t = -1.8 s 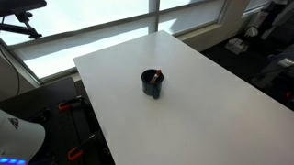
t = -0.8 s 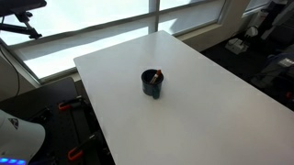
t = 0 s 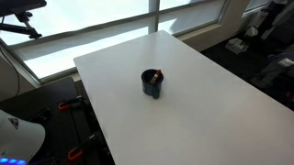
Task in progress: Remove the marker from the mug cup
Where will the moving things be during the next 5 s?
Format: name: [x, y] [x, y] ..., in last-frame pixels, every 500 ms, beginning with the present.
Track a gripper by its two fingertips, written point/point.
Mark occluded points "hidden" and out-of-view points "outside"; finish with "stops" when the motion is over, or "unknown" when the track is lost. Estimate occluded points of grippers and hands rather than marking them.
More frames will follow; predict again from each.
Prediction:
gripper: outside outside [149, 7]/outside [158, 12]/outside [162, 22]/[157, 10] [167, 33]/[164, 20] [167, 34]/[164, 21] [166, 44]/[164, 32] [166, 50]/[163, 37] [166, 52]/[163, 40] [164, 65]/[162, 54]

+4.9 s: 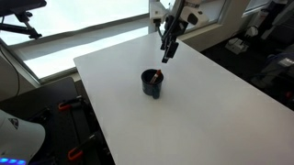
gripper: [165, 62]/[163, 50] [164, 67]/[162, 55] [163, 69]/[162, 57] [162, 72]/[160, 61] [161, 75]/[160, 63] [160, 76]/[159, 65] [157, 78]/[156, 70] [156, 75]/[156, 73] [157, 77]/[156, 71] [158, 78]/[157, 66] [157, 81]/[157, 69]

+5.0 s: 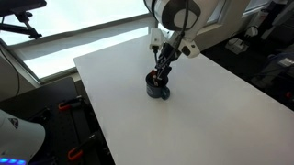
dark teal mug: [157, 85] [157, 86] [157, 87] [156, 89] [153, 90] stops
marker with orange-red cap: [155, 80] [155, 81] [156, 83] [156, 85] [155, 86] stops
gripper: [157, 81]/[157, 69] [155, 83]/[155, 71] [153, 81]/[154, 74] [153, 79]/[154, 77] [153, 81]/[153, 75] [156, 81]/[158, 68] [156, 84]/[158, 70] [155, 85]/[157, 72] [153, 86]/[155, 76] [153, 87]/[155, 76] [152, 89]/[154, 76]

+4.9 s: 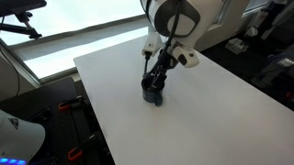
gripper: [152, 88]/[155, 75] [153, 89]/[156, 79] [154, 92]/[157, 81] [153, 92]/[156, 82] [152, 90]/[153, 86] [151, 94]/[155, 83] [152, 94]/[155, 85] stops

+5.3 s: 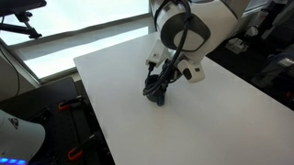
gripper: [153, 93]/[155, 87] [155, 92]/[157, 86] [158, 93]/[162, 79] [164, 88]/[166, 74] [165, 86]/[166, 72] [165, 87]/[165, 73] [167, 87]/[167, 73] [167, 83]/[166, 69] [166, 80]/[165, 67] [164, 82]/[163, 68] [162, 82]/[162, 73]

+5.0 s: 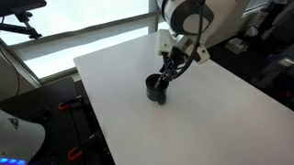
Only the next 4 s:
marker with orange-red cap: [158, 83] [158, 83] [158, 84] [157, 85] [151, 89] stops
gripper: [162, 82]/[162, 73] [162, 81]/[161, 74] [162, 79]/[162, 75] [162, 78]/[162, 76] [162, 82]/[162, 72] [161, 84]/[160, 70] [154, 88]/[155, 73] [150, 94]/[153, 82] [150, 95]/[153, 83]

